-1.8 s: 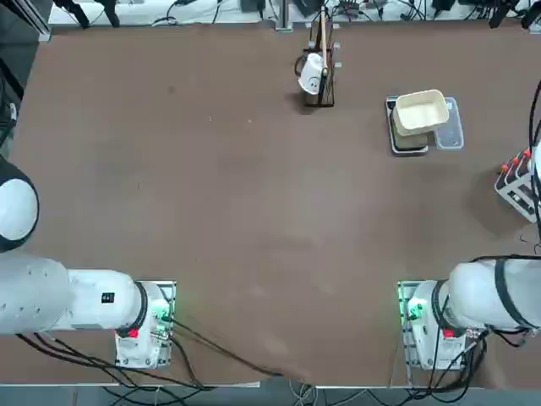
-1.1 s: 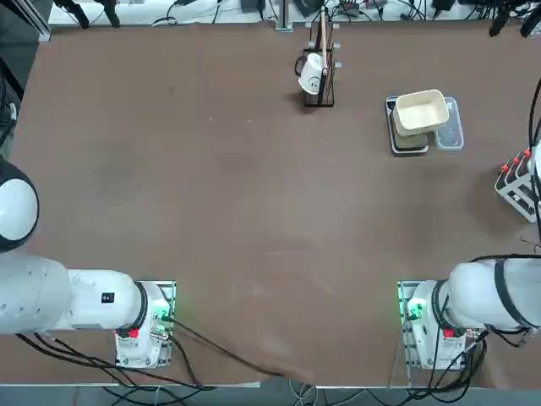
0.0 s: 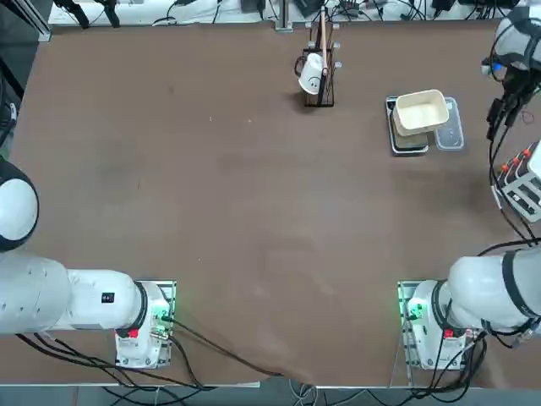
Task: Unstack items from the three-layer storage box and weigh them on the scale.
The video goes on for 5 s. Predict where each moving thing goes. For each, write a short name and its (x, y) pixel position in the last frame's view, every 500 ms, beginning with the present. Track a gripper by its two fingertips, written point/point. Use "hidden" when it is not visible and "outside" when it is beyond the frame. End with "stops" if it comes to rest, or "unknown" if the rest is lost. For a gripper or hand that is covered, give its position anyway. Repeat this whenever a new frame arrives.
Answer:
clear drawer with red knob: (539, 166) (539, 166) (539, 166) (539, 166) (539, 166) (539, 166) (539, 166) (539, 166) (538, 164) (529, 156) (519, 148)
right gripper: (490, 139)/(508, 127) (510, 146)/(522, 135) (514, 151)/(525, 140) (514, 155)/(525, 144) (517, 158)/(528, 148) (520, 157)/(528, 150) (521, 156)/(527, 151) (522, 156)/(527, 151) (519, 154)/(524, 149) (508, 146)/(513, 142) (496, 138)/(501, 134)

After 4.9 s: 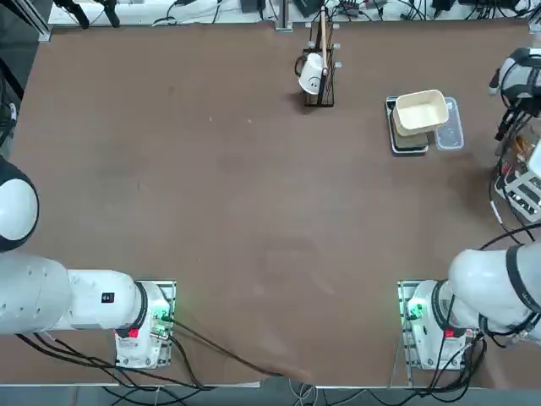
clear drawer with red knob: (521, 149) (515, 144) stops
brown toy chicken wing: (522, 147) (514, 143) (511, 141) (511, 141) (511, 140) (511, 140) (511, 140) (509, 139) (509, 122) (507, 99) (460, 96)
right gripper: (498, 140)/(503, 135) (489, 134)/(496, 129) (485, 127)/(496, 120) (485, 118)/(506, 108) (515, 135)/(528, 129) (509, 140)/(523, 132) (504, 144)/(518, 136) (503, 145)/(514, 138) (503, 128)/(514, 125) (502, 106)/(513, 106) (454, 93)/(465, 98)

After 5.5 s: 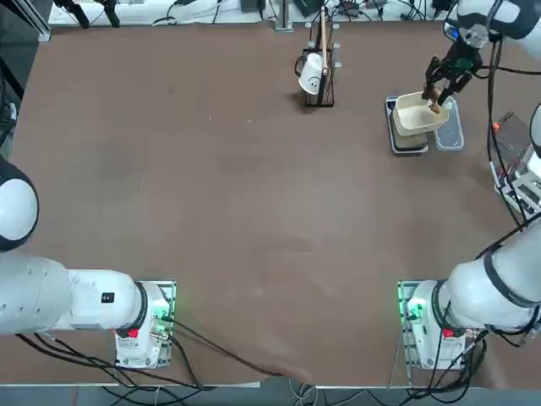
clear drawer with red knob: (513, 141) (513, 141) (514, 141) (516, 143) (524, 151) (533, 158) (539, 166) stops
brown toy chicken wing: (434, 100) (427, 106) (421, 111) (416, 116) stops
right gripper: (426, 97)/(440, 104) (446, 111)/(456, 113) (465, 124)/(473, 122) (484, 136)/(489, 131) (498, 147)/(503, 142) (511, 158)/(516, 153) (519, 161)/(524, 156) (509, 156)/(514, 151) (499, 152)/(504, 147) (506, 161)/(513, 155) (509, 165)/(516, 157)

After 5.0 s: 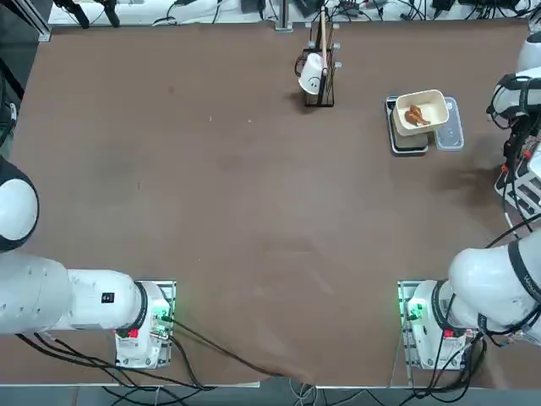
clear drawer with red knob: (531, 173) (526, 170) (521, 166) (516, 162) (509, 157) (503, 152) stops
beige toy dumpling: hidden hidden (515, 163) (512, 161) (506, 157) (499, 152) (498, 151) (498, 151) (498, 151) (498, 154) (502, 145)
right gripper: (509, 165)/(516, 157) (505, 162)/(512, 155) (501, 158)/(507, 152) (497, 150)/(504, 143) (493, 138)/(503, 128) (490, 125)/(502, 113) (504, 140)/(518, 130) (499, 153)/(513, 143) (493, 156)/(506, 147) (492, 159)/(503, 151) (499, 145)/(509, 140)

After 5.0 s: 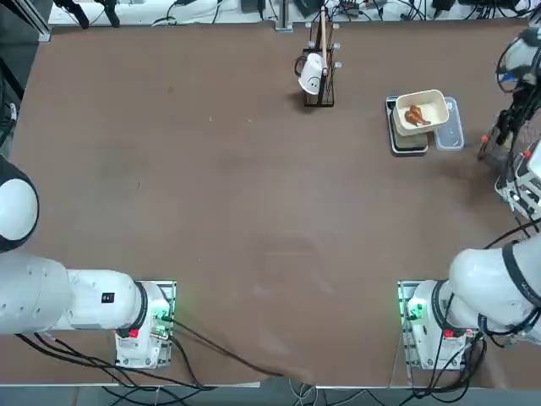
clear drawer with red knob: (501, 151) (501, 151) (501, 151) (501, 151) (501, 151) (501, 151) (501, 151) (501, 151) (501, 151) (511, 159) (525, 169)
beige toy dumpling: (502, 145) (472, 115) (442, 100) (422, 104) (417, 107) stops
right gripper: (499, 145)/(509, 140) (467, 114)/(480, 112) (435, 99)/(449, 101) (424, 97)/(442, 104) (442, 103)/(460, 108) (469, 117)/(480, 117) (495, 131)/(500, 126) (480, 127)/(485, 123) (475, 145)/(480, 140) (486, 156)/(491, 151) (500, 166)/(506, 161)

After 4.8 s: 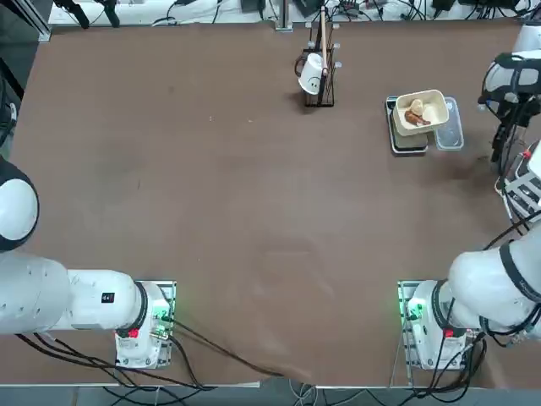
clear drawer with red knob: (519, 165) (531, 173) stops
clear drawer with red knob: (521, 182) (521, 182) (521, 182) (521, 182) (521, 182) (521, 182) (521, 182) (521, 182) (521, 182) (512, 175) (501, 166)
right gripper: (494, 162)/(499, 156) (507, 170)/(512, 165) (504, 167)/(510, 162) (495, 163)/(501, 158) (495, 167)/(502, 159) (500, 172)/(508, 163) (500, 173)/(507, 167) (500, 173)/(506, 167) (500, 173)/(506, 167) (492, 165)/(497, 160) (480, 155)/(485, 150)

